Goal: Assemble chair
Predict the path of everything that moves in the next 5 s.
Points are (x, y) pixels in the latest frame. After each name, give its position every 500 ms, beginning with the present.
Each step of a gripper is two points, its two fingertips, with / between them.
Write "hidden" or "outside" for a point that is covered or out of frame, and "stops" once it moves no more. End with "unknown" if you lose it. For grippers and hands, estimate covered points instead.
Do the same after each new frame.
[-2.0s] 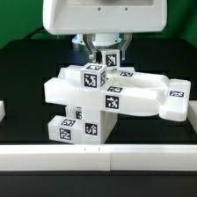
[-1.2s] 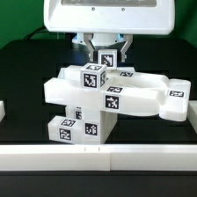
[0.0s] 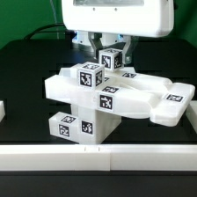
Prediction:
gripper: (106, 60)/(119, 62) (95, 59)/(129, 62) (92, 60)/(132, 60) (93, 60)/(130, 59) (94, 62)/(125, 58) (103, 61)/(117, 59) (102, 61)/(118, 60) (102, 60)/(120, 61) (104, 60)/(120, 61) (107, 60)/(119, 62) (109, 60)/(120, 62)

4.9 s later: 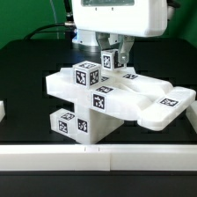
white tagged cube nut: (114, 61) (115, 61) (115, 61) (115, 61) (115, 61) (115, 61) (114, 61) (114, 62) (117, 62) (119, 62) (120, 62)
gripper: (109, 59)/(120, 62) (102, 58)/(130, 62) (100, 60)/(137, 62) (98, 61)/(137, 61) (98, 62)/(129, 60) (105, 61)/(122, 61) (105, 61)/(122, 61) (107, 61)/(122, 62) (114, 60)/(124, 62) (116, 60)/(125, 62) (107, 59)/(134, 63)

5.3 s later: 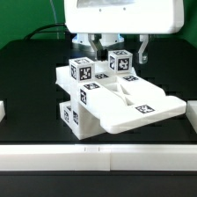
white tagged cube nut: (120, 62) (120, 62) (120, 62) (121, 62) (121, 62) (120, 62) (120, 62) (121, 62) (124, 62) (125, 62) (126, 62)
gripper: (104, 60)/(137, 62) (103, 60)/(142, 61) (102, 61)/(140, 60) (109, 61)/(131, 60) (112, 61)/(128, 60) (112, 60)/(129, 61) (113, 60)/(129, 61) (116, 60)/(130, 61) (120, 59)/(129, 61) (117, 59)/(135, 62) (109, 59)/(142, 62)

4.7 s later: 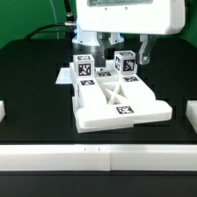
white tagged cube nut: (126, 62) (126, 62) (126, 62) (125, 62) (123, 62) (122, 62) (122, 62) (124, 62) (127, 62) (131, 62) (133, 63)
white chair assembly: (115, 96) (115, 96) (114, 96) (114, 96) (113, 96) (112, 96) (112, 95) (113, 95) (116, 95) (121, 95) (124, 96)
gripper: (112, 59)/(139, 63) (107, 60)/(143, 62) (105, 61)/(144, 61) (108, 61)/(136, 60) (114, 61)/(131, 61) (114, 61)/(131, 61) (116, 60)/(131, 61) (119, 60)/(131, 62) (123, 60)/(131, 62) (130, 59)/(133, 62) (133, 59)/(135, 63)

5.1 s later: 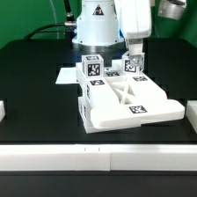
white tagged cube nut: (133, 63) (133, 63) (133, 63) (133, 63) (132, 63) (133, 63) (135, 63) (137, 63) (140, 63) stops
white chair assembly: (125, 96) (125, 96) (125, 96) (125, 96) (125, 96) (124, 96) (123, 95) (118, 93) (116, 91) stops
gripper: (132, 59)/(136, 64) (125, 59)/(143, 64) (118, 60)/(151, 63) (119, 61)/(151, 62) (126, 62)/(143, 62) (127, 61)/(142, 63) (129, 61)/(141, 63) (133, 60)/(141, 63) (138, 60)/(142, 63) (137, 58)/(149, 66) (131, 59)/(156, 65)

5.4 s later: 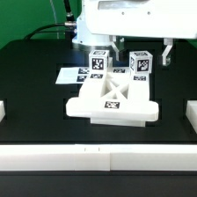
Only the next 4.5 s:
gripper: (125, 61)/(160, 64) (121, 63)/(160, 62) (121, 63)/(159, 61) (131, 63)/(148, 62) (131, 62)/(148, 62) (133, 61)/(149, 63) (135, 61)/(148, 64) (139, 60)/(148, 64) (144, 60)/(149, 64) (141, 58)/(154, 67)

